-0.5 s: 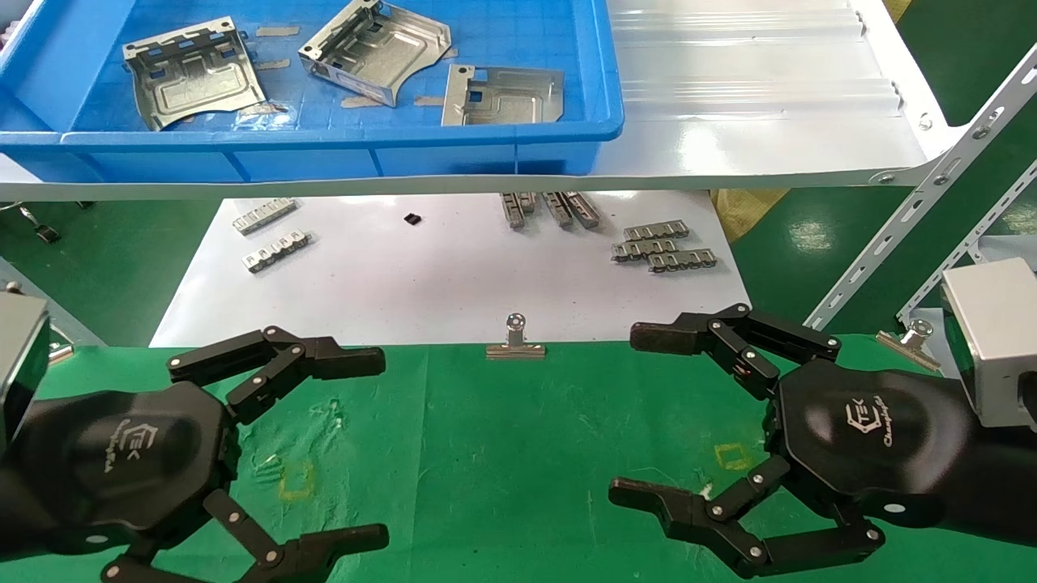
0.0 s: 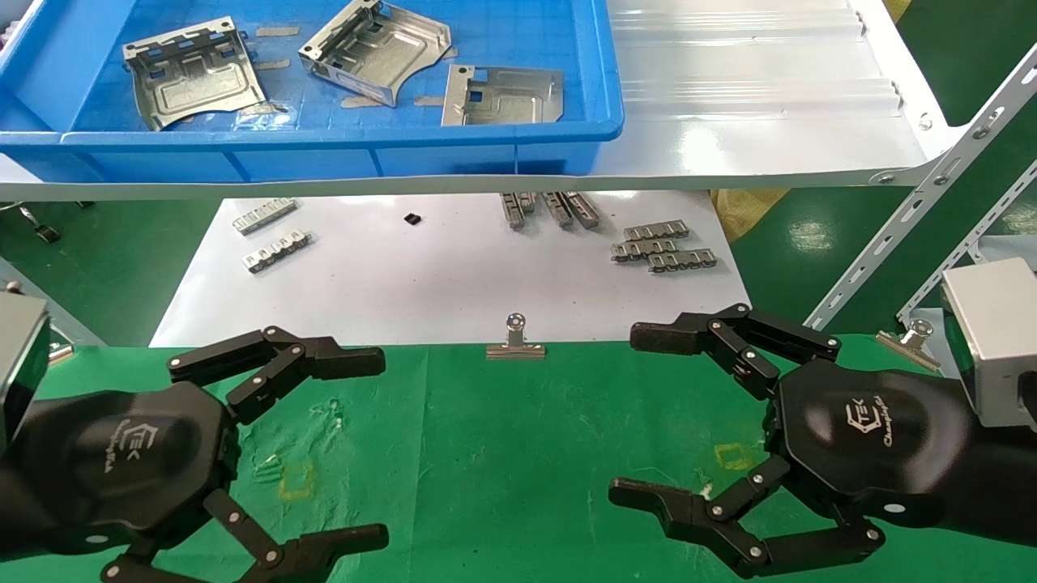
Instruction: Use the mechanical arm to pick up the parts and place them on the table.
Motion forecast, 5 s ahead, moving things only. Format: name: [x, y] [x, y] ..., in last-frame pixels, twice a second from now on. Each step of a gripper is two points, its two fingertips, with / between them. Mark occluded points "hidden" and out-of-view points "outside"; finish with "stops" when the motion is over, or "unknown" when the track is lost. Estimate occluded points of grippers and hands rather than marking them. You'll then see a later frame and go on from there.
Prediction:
stamped metal bracket: [376, 49] [376, 49] [376, 49] [376, 49] [376, 49] [376, 49] [377, 49] [378, 44] [379, 39] [473, 62] [423, 227]
robot's left gripper: [383, 514]/[379, 369] [383, 514]/[379, 369] [383, 514]/[379, 369] [392, 477]/[386, 332] [437, 90]/[393, 9] outside [388, 17]/outside [377, 22]/outside outside outside [434, 173]/[432, 158]
robot's right gripper: [621, 490]/[630, 335] [616, 482]/[625, 339] [601, 449]/[608, 360] [594, 417]/[597, 386] [594, 405]/[595, 397] [594, 405]/[595, 397] [594, 408]/[595, 394] [596, 431]/[601, 374] [610, 471]/[618, 346] [620, 488]/[629, 336] [621, 490]/[630, 334]

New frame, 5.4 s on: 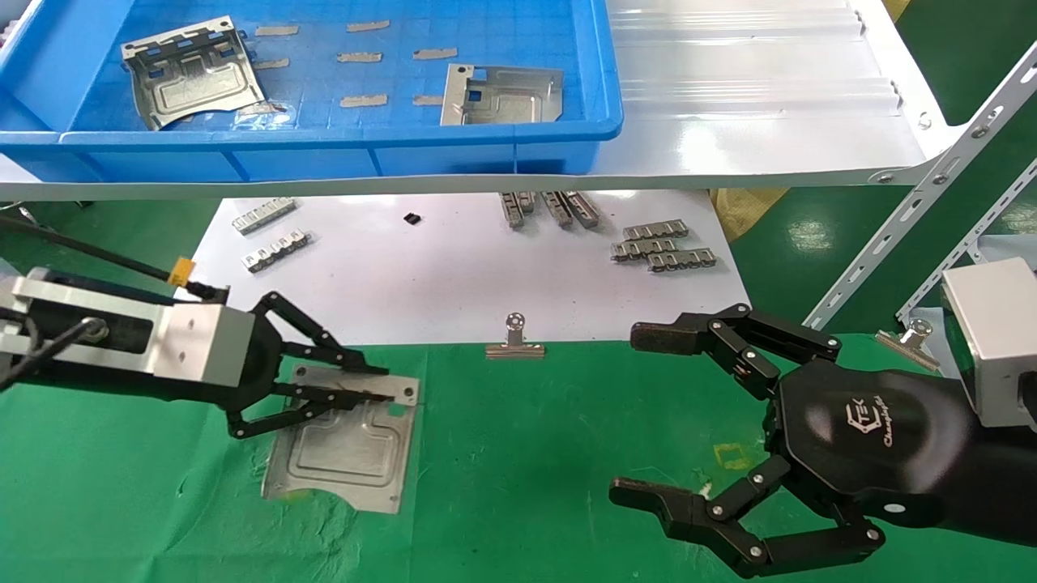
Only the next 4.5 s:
stamped metal bracket: [343, 437] [300, 468] [287, 475] stops
robot's left gripper: [383, 361]/[385, 348] [336, 420]/[338, 408] [317, 432]/[319, 421] [324, 423]/[327, 404] [364, 389]/[360, 341] [365, 396]/[357, 322] [381, 409]/[371, 321] [390, 425]/[379, 327] [389, 458]/[380, 341] [384, 506]/[380, 366]

